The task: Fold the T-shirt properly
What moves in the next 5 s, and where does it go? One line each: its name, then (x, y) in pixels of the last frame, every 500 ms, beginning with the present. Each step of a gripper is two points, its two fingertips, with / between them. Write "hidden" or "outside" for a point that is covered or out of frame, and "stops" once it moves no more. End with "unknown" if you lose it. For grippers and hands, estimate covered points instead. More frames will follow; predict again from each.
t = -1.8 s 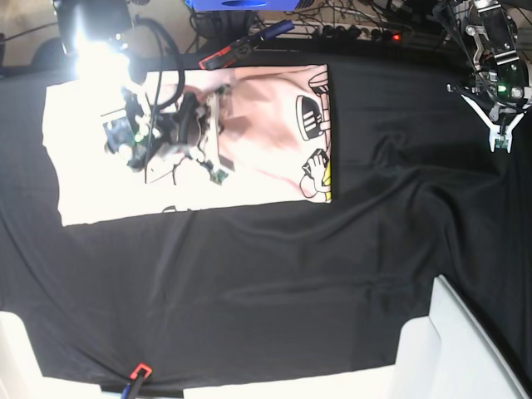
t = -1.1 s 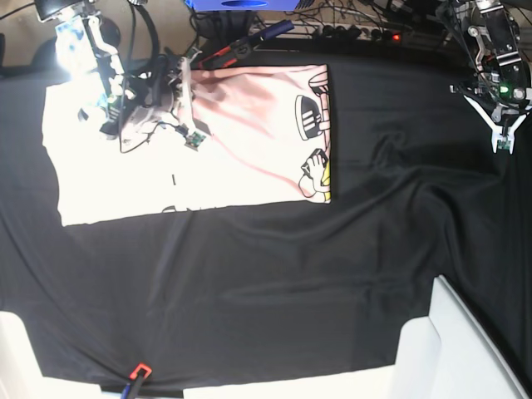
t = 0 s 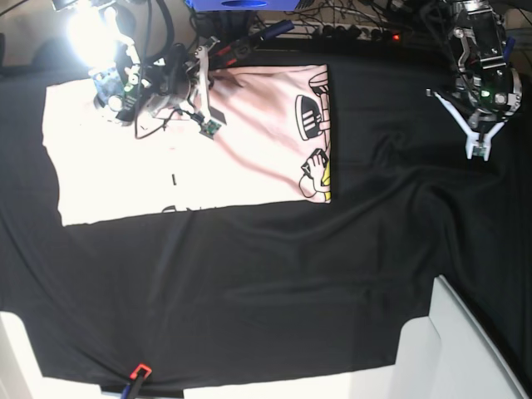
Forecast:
pink printed T-shirt: (188, 141) (188, 141) (188, 141) (188, 141) (191, 142) (205, 143) (228, 143) (248, 141) stops
robot's left gripper: (465, 104)/(465, 104) (405, 115)/(387, 119) (384, 118)/(366, 121) (336, 138)/(318, 139) (314, 136)/(297, 138) (294, 124)/(292, 124) (339, 123)/(337, 123) (368, 125)/(358, 127) (420, 123)/(398, 128) (479, 134)/(451, 140) (492, 127)/(465, 136)
robot's right gripper: (205, 82)/(205, 82) (164, 134)/(163, 134) (151, 130)/(133, 143) (152, 130)/(134, 142) (153, 122)/(134, 135) (153, 122)/(134, 134) (112, 148)/(90, 156) (115, 160)/(92, 163) (114, 161)/(92, 162) (113, 158)/(91, 159) (128, 161)/(106, 161)

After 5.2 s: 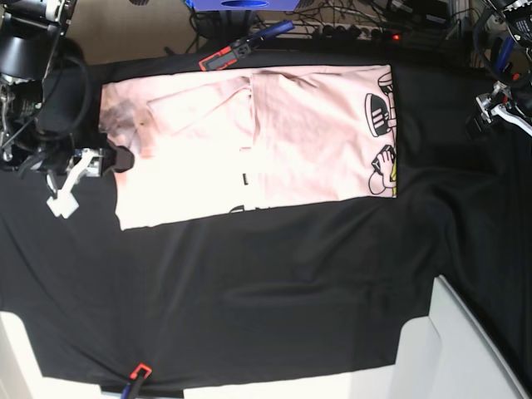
pink printed T-shirt: (250, 141) (250, 141) (250, 141) (250, 141) (184, 148) (164, 155) (166, 156) (174, 155) (182, 155) (190, 155) (197, 155)
robot's left gripper: (493, 124)/(466, 132) (506, 122)/(480, 132) stops
robot's right gripper: (130, 161)/(108, 160) (110, 155)/(90, 151) (163, 155)/(142, 155) (159, 146)/(157, 146) (81, 169)/(80, 169) (60, 179)/(58, 179) (82, 180)/(80, 179) (103, 194)/(101, 193) (156, 167)/(154, 166) (207, 138)/(205, 138) (200, 165)/(197, 165)

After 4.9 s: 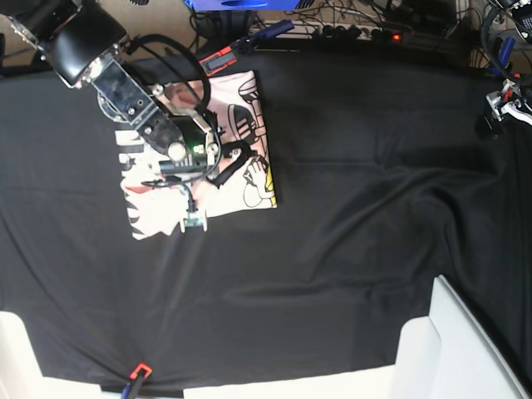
pink printed T-shirt: (197, 155) (198, 152) (202, 149) (207, 145) (203, 145) (203, 145) (203, 145) (203, 145) (203, 145) (204, 147) (206, 149)
robot's right gripper: (198, 164)/(195, 164) (215, 149)/(212, 150) (269, 125)/(227, 135) (294, 130)/(251, 145) (184, 158)/(184, 158) (160, 149)/(159, 149) (187, 148)/(187, 148) (202, 166)/(201, 166) (217, 176)/(217, 176) (220, 177)/(219, 177) (232, 189)/(231, 189)

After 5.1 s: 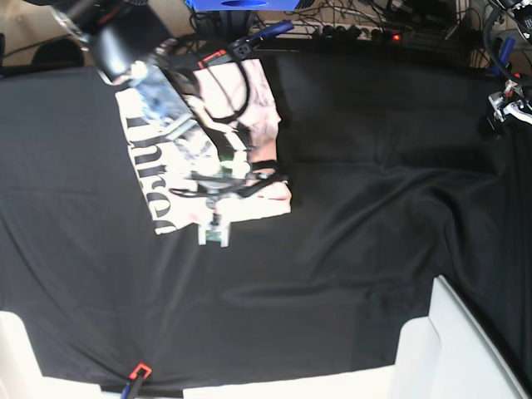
pink printed T-shirt: (207, 150) (207, 150) (207, 150) (207, 150) (207, 150) (207, 150) (207, 150) (207, 150) (206, 149) (237, 157) (299, 188)
robot's left gripper: (506, 121)/(480, 131) (502, 101)/(472, 109) (473, 111)/(440, 112) (386, 120)/(359, 125) (350, 137)/(326, 138) (324, 145)/(299, 152) (284, 145)/(253, 147) (261, 144)/(234, 151) (233, 144)/(203, 142) (242, 135)/(239, 134) (338, 191)/(335, 189)
robot's right gripper: (226, 186)/(225, 186) (173, 154)/(173, 154) (158, 142)/(158, 142) (106, 159)/(105, 159) (109, 145)/(108, 145) (111, 136)/(110, 136) (111, 130)/(111, 130) stops

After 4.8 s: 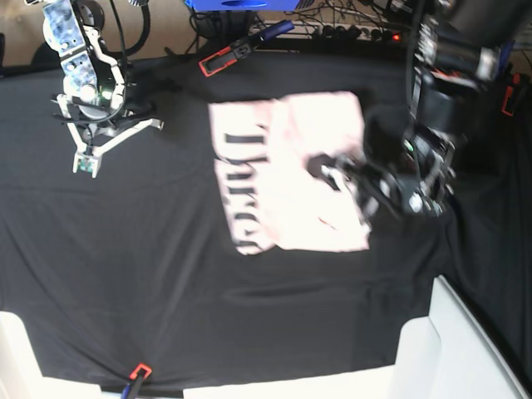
pink printed T-shirt: (293, 173) (308, 210) (279, 214) (249, 223) (230, 226) (228, 230) (230, 237) (232, 241) stops
robot's left gripper: (313, 163)/(310, 163) (331, 218)/(329, 214) (311, 230)/(310, 225) (260, 253)/(259, 249) (238, 254)/(237, 250) (245, 258)/(245, 253) (252, 275)/(249, 251) (253, 311)/(250, 287) (254, 313)/(250, 279) (261, 349)/(246, 317) (275, 236)/(274, 235)
robot's right gripper: (111, 127)/(111, 127) (110, 127)/(110, 127) (111, 127)/(110, 127) (110, 127)/(109, 127) (109, 136)/(109, 136) (108, 133)/(107, 133) (108, 133)/(107, 133) (109, 133)/(108, 133) (109, 133)/(108, 133) (109, 133)/(109, 133) (130, 165)/(130, 165)

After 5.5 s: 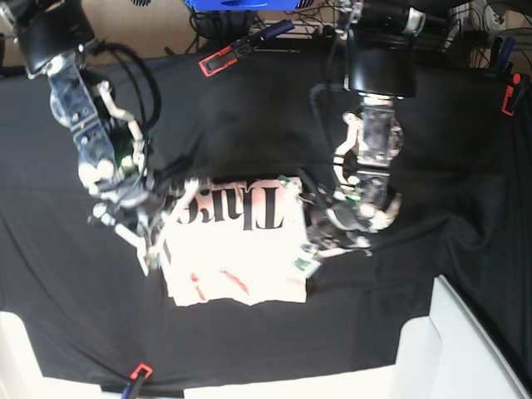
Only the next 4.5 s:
robot's left gripper: (304, 224)/(304, 224) (452, 195)/(451, 195) (473, 190)/(473, 190) (470, 190)/(470, 190) (469, 192)/(469, 192) (419, 197)/(418, 197) (321, 212)/(321, 212) (312, 181)/(311, 181) (331, 219)/(330, 218) (384, 217)/(384, 217)
robot's right gripper: (168, 220)/(167, 220) (172, 230)/(171, 230) (170, 197)/(170, 197) (195, 216)/(195, 216) (216, 190)/(216, 190) (215, 183)/(215, 183) (198, 203)/(197, 203) (179, 194)/(178, 194) (181, 202)/(181, 202) (114, 223)/(114, 223)

